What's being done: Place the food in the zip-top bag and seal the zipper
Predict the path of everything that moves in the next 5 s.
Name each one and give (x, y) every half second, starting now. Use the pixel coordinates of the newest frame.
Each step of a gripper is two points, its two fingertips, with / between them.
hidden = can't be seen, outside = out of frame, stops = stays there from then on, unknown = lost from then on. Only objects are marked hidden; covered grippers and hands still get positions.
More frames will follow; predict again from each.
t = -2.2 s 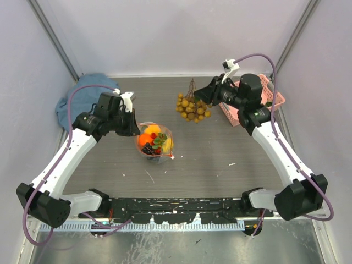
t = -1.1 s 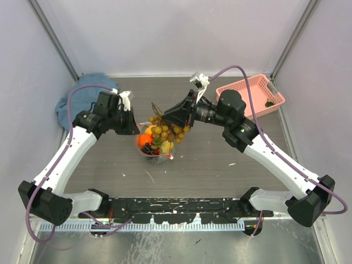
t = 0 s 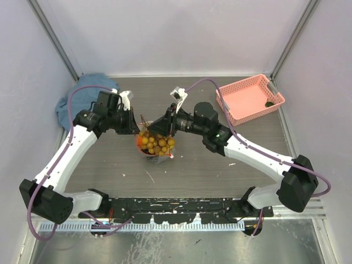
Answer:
robot's right gripper: (148, 128)/(150, 125) (146, 132)/(148, 130) (145, 134)/(147, 131) (143, 130)/(150, 120) (148, 141)/(156, 131) (162, 151)/(170, 141) (163, 167)/(170, 155) (162, 165)/(166, 158) (166, 154)/(167, 152) (178, 145)/(180, 143) (183, 142)/(185, 140)

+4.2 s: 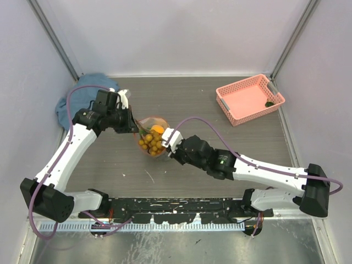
robot's right gripper: (169, 149)/(171, 147) (183, 143)/(184, 140) (182, 143)/(185, 139) (161, 139)/(166, 130) (145, 145)/(150, 137) (144, 136)/(146, 133) (144, 128)/(145, 127) (142, 131)/(148, 124) (159, 133)/(167, 123) (172, 147)/(180, 139) (172, 149)/(178, 144)

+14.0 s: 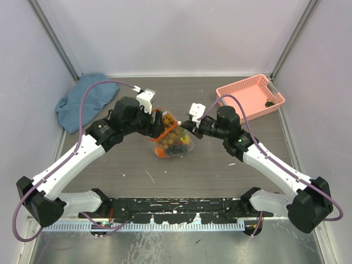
bunch of yellow-brown longans: (169, 134) (168, 134) (167, 133) (166, 133) (165, 133) stops
clear zip-top bag of fruit with orange zipper: (170, 136) (169, 136) (168, 136) (167, 136) (166, 136) (165, 136) stops
robot's left gripper: (149, 122)/(164, 128) (153, 123)/(161, 124) (155, 128)/(159, 129) (147, 130)/(158, 131) (130, 128)/(142, 128) (135, 130)/(140, 130) (133, 123)/(134, 123) (128, 121)/(129, 121) (127, 129)/(128, 129) (127, 125)/(138, 125) (148, 122)/(159, 125)

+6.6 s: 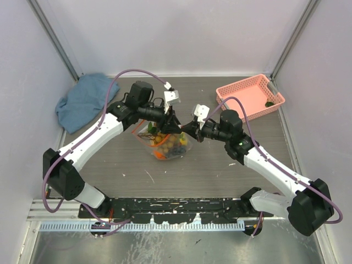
bunch of yellow-brown longans: (163, 140) (163, 141) (167, 142) (170, 145) (169, 148) (169, 150) (172, 151) (173, 148) (174, 146) (175, 145) (177, 144)
clear zip-top bag of fruit with orange zipper: (164, 139) (164, 140) (167, 142) (169, 145) (168, 147) (167, 149) (170, 151) (172, 149) (174, 147) (175, 146) (178, 145)
robot's left gripper: (180, 125)/(182, 132) (180, 128)/(180, 129) (177, 128)/(177, 129) (172, 131)/(173, 132) (170, 135)/(171, 136) (172, 139)/(173, 140) (174, 141)/(174, 142) (161, 135)/(168, 142) (155, 138)/(166, 145) (160, 135)/(171, 143) (163, 141)/(174, 148)
robot's right gripper: (181, 128)/(181, 128) (181, 128)/(181, 128) (188, 127)/(189, 127) (196, 130)/(196, 130) (195, 135)/(196, 133) (184, 138)/(188, 129) (181, 140)/(182, 138) (182, 138)/(183, 138) stops

